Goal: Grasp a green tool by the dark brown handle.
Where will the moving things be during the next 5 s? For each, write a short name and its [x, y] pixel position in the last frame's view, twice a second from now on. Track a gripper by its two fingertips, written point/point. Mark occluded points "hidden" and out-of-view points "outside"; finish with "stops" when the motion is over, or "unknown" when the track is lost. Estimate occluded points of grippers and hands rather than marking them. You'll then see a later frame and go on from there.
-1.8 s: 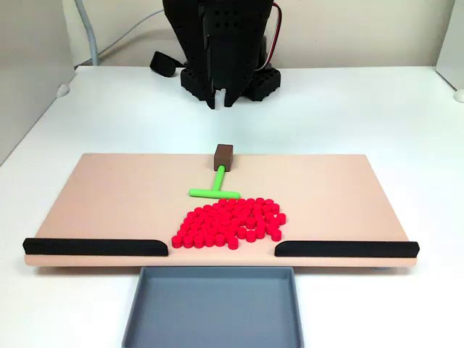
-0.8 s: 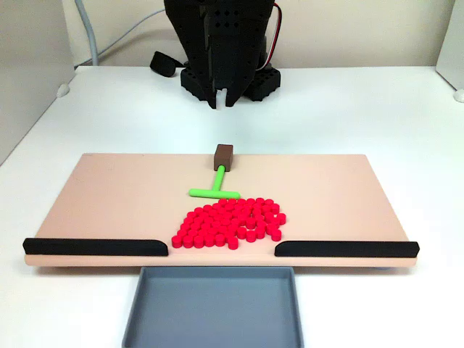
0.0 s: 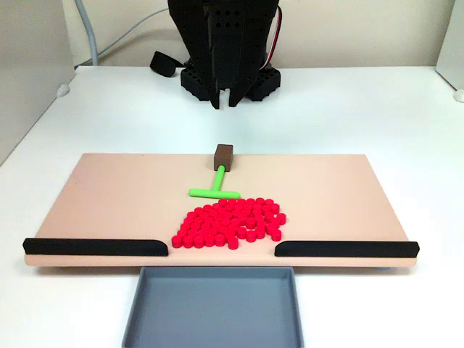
black robot gripper: [218, 109]/[232, 107] [218, 109]/[232, 107] [218, 109]/[232, 107] [216, 105]/[231, 103] [215, 107]/[229, 106] [214, 123]/[227, 121] [214, 133]/[229, 132] [210, 133]/[247, 135] [207, 140]/[247, 143] [206, 146]/[245, 149] [207, 154]/[243, 157]

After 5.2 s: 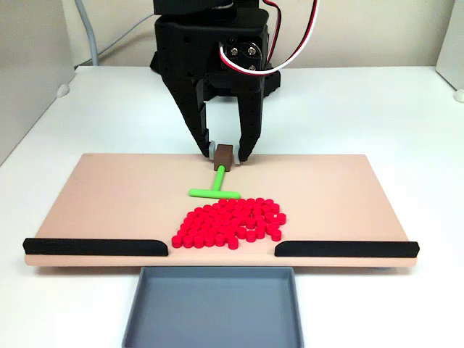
green T-shaped tool with brown handle: [219, 173] [217, 173] [220, 173] [220, 173] [217, 156] [215, 138] [212, 121] [215, 126] [220, 128] [216, 128] [216, 127]
black robot gripper: [207, 157]/[241, 161] [208, 157]/[237, 161] [211, 158]/[239, 160] [211, 158]/[239, 160] [208, 142]/[237, 144] [205, 126]/[234, 127] [202, 109]/[232, 111] [203, 114]/[233, 115] [207, 116]/[238, 117] [204, 116]/[235, 117] [203, 115]/[234, 115]

